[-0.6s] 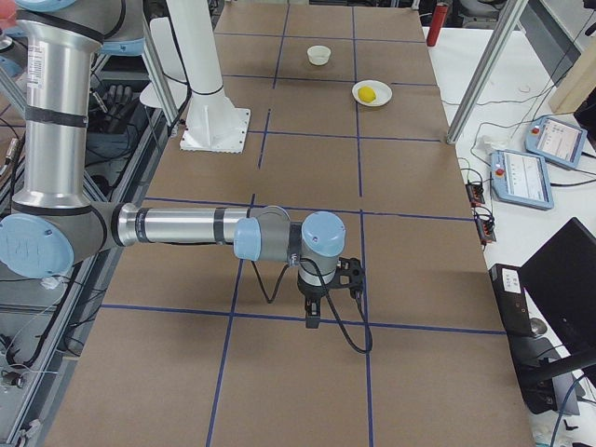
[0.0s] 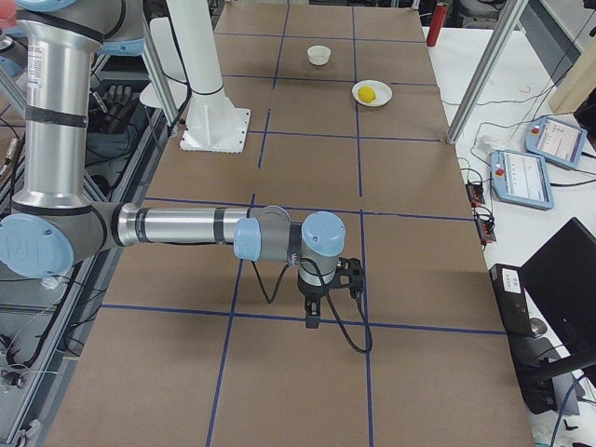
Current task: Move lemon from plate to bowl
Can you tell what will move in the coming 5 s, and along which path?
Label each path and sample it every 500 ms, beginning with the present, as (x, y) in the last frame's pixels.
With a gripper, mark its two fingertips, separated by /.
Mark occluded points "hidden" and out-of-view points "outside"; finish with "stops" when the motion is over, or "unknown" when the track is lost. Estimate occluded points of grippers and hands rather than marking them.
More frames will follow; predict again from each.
yellow lemon: (367, 94) (367, 94) (367, 94) (367, 94) (367, 94) (367, 94) (367, 94) (367, 94) (365, 83) (363, 66) (360, 49)
right gripper: outside outside outside outside outside (366, 91)/(367, 85) (365, 94)/(366, 88) (363, 99)/(365, 92) (362, 89)/(364, 83) (361, 72)/(363, 66) (360, 55)/(361, 48)

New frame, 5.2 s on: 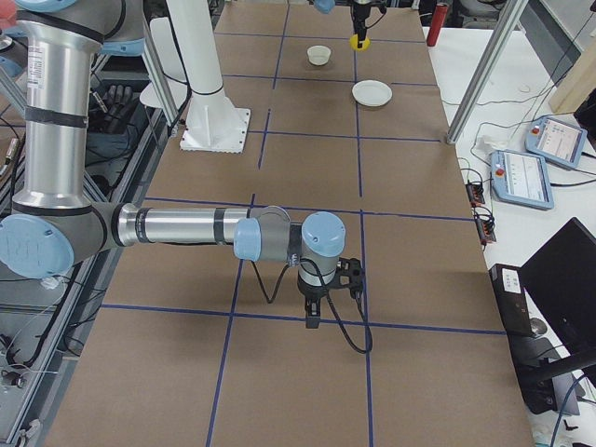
yellow lemon: (359, 42) (337, 34) (329, 39) (322, 46) (319, 49) stops
right gripper: (359, 47)/(360, 41) (336, 40)/(337, 34) (328, 44)/(329, 38) (322, 50)/(323, 44) (321, 50)/(322, 44) (322, 47)/(323, 40) outside outside outside outside outside

